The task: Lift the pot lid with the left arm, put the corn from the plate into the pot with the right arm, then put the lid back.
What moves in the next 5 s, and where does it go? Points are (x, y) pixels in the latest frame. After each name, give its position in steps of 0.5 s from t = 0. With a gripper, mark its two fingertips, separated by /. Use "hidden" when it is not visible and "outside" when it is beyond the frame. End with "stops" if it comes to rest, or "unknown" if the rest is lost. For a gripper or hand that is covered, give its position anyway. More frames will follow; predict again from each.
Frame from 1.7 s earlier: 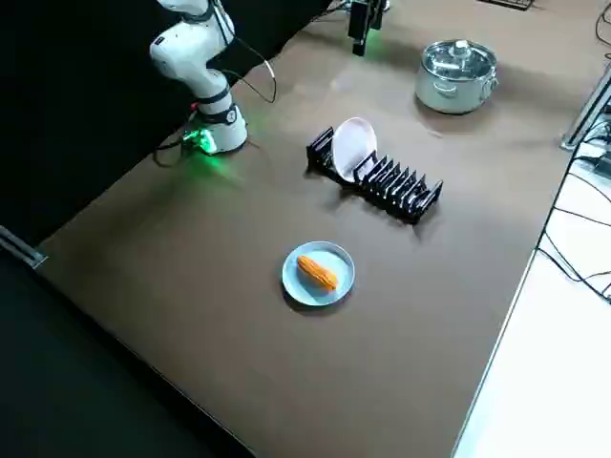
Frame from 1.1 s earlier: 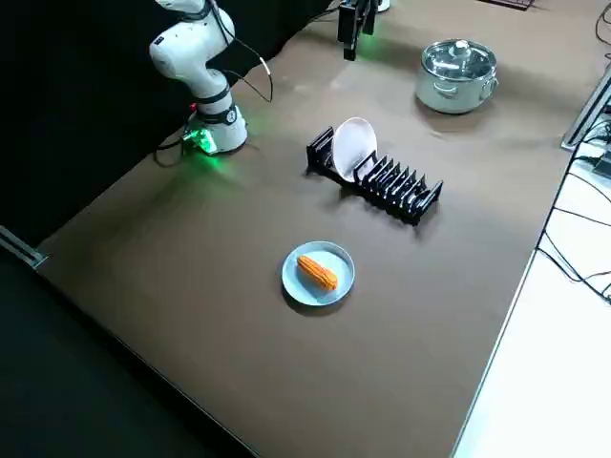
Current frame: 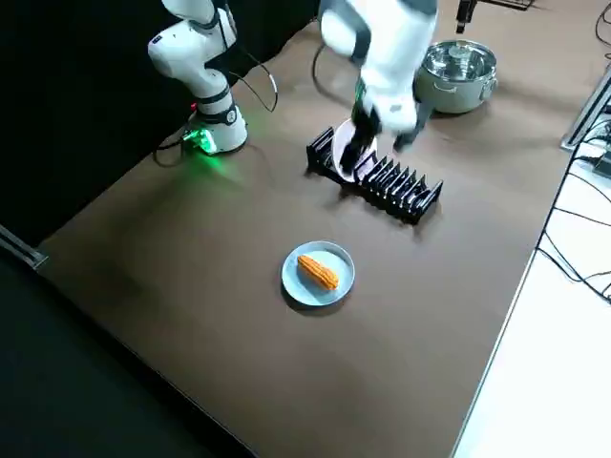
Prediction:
orange corn cob: (317, 273) (317, 273) (317, 273) (317, 273) (317, 272) (319, 271) (326, 259) (360, 188) (391, 127) (416, 94) (440, 62)
glass pot lid with knob: (459, 59) (459, 59) (459, 59) (459, 60) (459, 61) (478, 33) (500, 1) hidden hidden hidden hidden
left gripper: (346, 173)/(364, 149) (327, 224)/(345, 200) (308, 275)/(326, 251) (303, 279)/(322, 258) (309, 280)/(321, 265) (313, 278)/(323, 266) (320, 267)/(330, 255) (363, 197)/(372, 184) (400, 137)/(407, 123) (422, 102)/(428, 90) (443, 68)/(448, 57)
right gripper: (459, 33)/(468, 22) (462, 45)/(467, 32) (464, 56)/(467, 43) (460, 58)/(463, 46) (461, 57)/(463, 47) outside outside outside outside outside outside

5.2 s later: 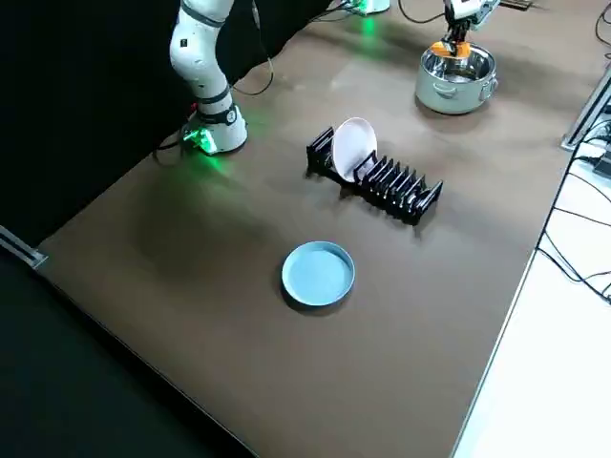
orange corn cob: (450, 49) (450, 58) (450, 67) (450, 73) stops
glass pot lid with knob: hidden hidden hidden hidden hidden (497, 0) (484, 14) (470, 29) (461, 45) (459, 56) (456, 57)
left gripper: (452, 54)/(456, 44) (449, 63)/(455, 52) (447, 71)/(453, 60) (445, 74)/(454, 62) (445, 66)/(460, 48) (450, 52)/(466, 33) (420, 48)/(440, 26) (388, 45)/(411, 19) (366, 47)/(390, 21) (357, 52)/(382, 27) (358, 52)/(384, 26)
right gripper: outside outside outside outside outside outside outside (465, 31)/(468, 22) (463, 39)/(466, 30) (459, 49)/(462, 41) (456, 51)/(459, 42)

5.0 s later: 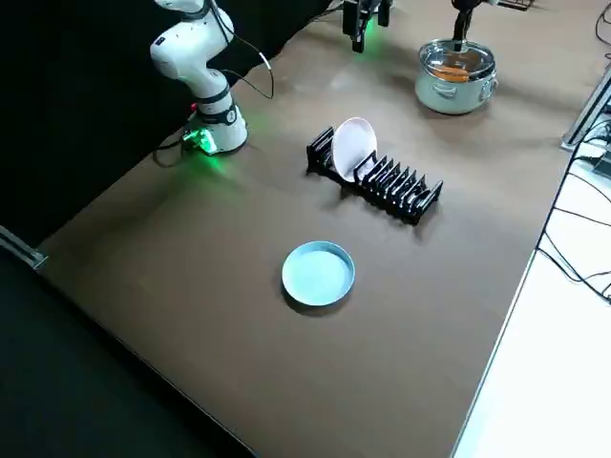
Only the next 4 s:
left gripper: (358, 52)/(384, 26) (360, 53)/(385, 27) (361, 55)/(387, 28) (360, 58)/(386, 31) (357, 62)/(383, 36) (355, 66)/(380, 41) (356, 67)/(381, 41) stops

